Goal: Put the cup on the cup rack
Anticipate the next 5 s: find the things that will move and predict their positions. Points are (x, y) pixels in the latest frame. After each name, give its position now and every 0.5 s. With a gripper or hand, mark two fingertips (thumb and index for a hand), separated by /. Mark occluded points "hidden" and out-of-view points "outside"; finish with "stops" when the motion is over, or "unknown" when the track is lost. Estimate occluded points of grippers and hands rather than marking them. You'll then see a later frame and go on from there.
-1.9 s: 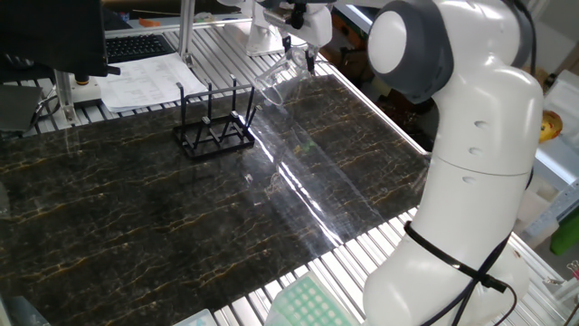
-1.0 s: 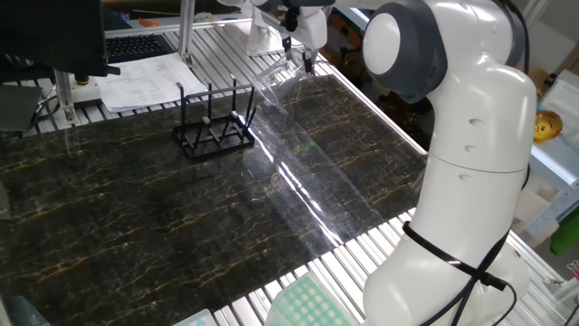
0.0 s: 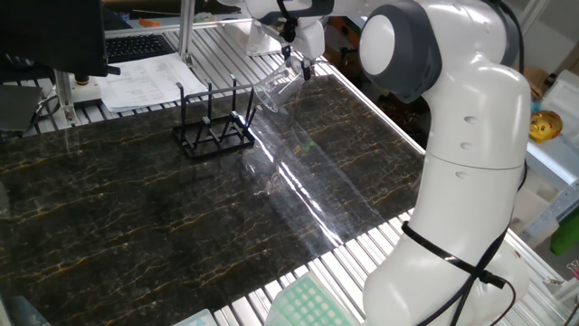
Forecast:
clear plastic cup with handle: (279, 85) (276, 90) (274, 92) (272, 94) (271, 96) (270, 97) (268, 98) (267, 100) (265, 102) (264, 104) (262, 106)
gripper: (306, 78)/(290, 67) (302, 83)/(287, 72) (299, 89)/(285, 77) (298, 89)/(285, 77) (296, 90)/(283, 77) (295, 91)/(282, 78) (294, 91)/(281, 78) (292, 95)/(280, 81) stops

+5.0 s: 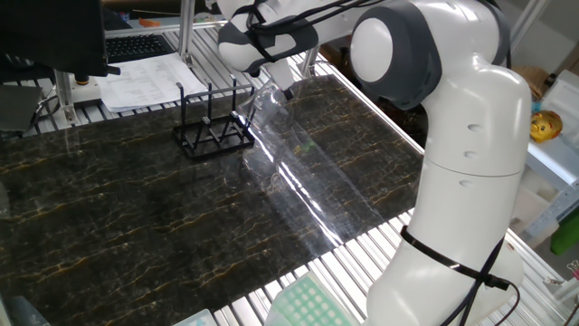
clear plastic cup with handle: (262, 106) (259, 110) (257, 111) (256, 113) (254, 116) (253, 117) (252, 119) stops
gripper: (288, 96)/(277, 82) (286, 99)/(275, 84) (283, 101)/(272, 86) (282, 102)/(271, 87) (280, 104)/(270, 89) (280, 106)/(269, 91) (280, 107)/(269, 92) stops

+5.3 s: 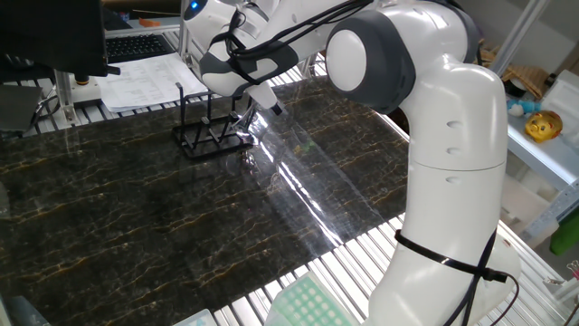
gripper: (278, 111)/(267, 96) (278, 111)/(267, 96) (278, 113)/(266, 95) (285, 101)/(271, 84) (294, 85)/(275, 70) (296, 79)/(273, 66) (298, 75)/(269, 65) (298, 73)/(267, 65) stops

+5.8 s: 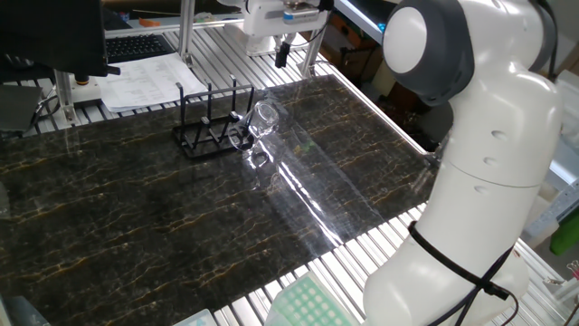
gripper: (298, 69)/(265, 66) (280, 68)/(280, 68) (279, 68)/(279, 68) (279, 68)/(279, 68) (281, 68)/(281, 68) (278, 68)/(278, 68) (274, 72)/(274, 72) (261, 86)/(261, 86) (257, 92)/(257, 92) stops

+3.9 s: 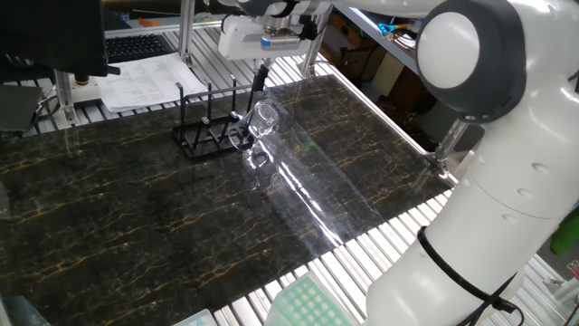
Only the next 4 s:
human hand: outside outside outside outside outside outside outside (103, 17)/(111, 13) (109, 38)/(124, 38)

